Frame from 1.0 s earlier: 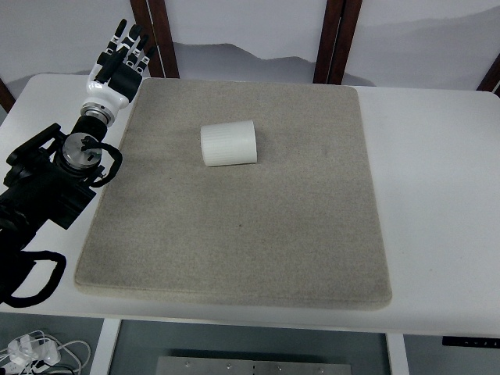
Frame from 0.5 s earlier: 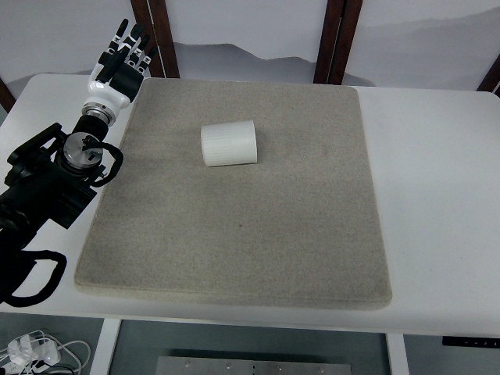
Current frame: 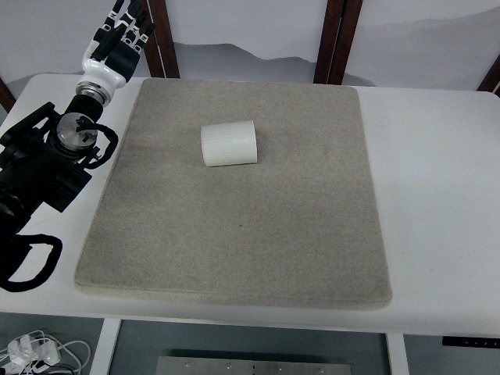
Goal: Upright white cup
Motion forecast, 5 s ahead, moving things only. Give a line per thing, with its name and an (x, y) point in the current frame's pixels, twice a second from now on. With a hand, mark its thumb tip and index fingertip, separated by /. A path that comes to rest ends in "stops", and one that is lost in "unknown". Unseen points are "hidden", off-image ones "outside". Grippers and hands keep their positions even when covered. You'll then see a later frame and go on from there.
white cup: (229, 144) (229, 144) (229, 144) (229, 144) (229, 144) (229, 144) (228, 144) (225, 146) (225, 143) (230, 105) (223, 83)
black and white robot hand: (124, 26)/(122, 0) (152, 34)/(151, 0) (220, 39)/(209, 0) (227, 118)/(251, 58) (217, 138)/(246, 85) (221, 152)/(251, 104) (227, 165)/(257, 120) (229, 167)/(256, 126) (232, 164)/(258, 123) (239, 124)/(258, 77) (229, 96)/(241, 45)

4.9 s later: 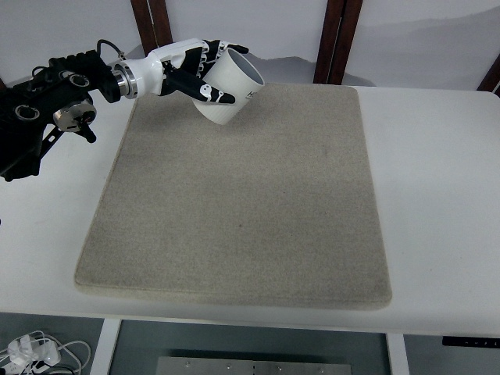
white cup: (228, 86) (210, 74) (208, 102) (210, 109) (211, 120) (207, 131) (203, 138) stops
black and white robot hand: (234, 100)/(248, 51) (212, 84)/(218, 31) (212, 110)/(213, 61) (216, 119)/(214, 71) (217, 128)/(214, 81) (218, 130)/(214, 80) (214, 119)/(211, 65) (204, 87)/(202, 30) (180, 48)/(166, 4) (145, 19)/(125, 0) (113, 33)/(108, 11)

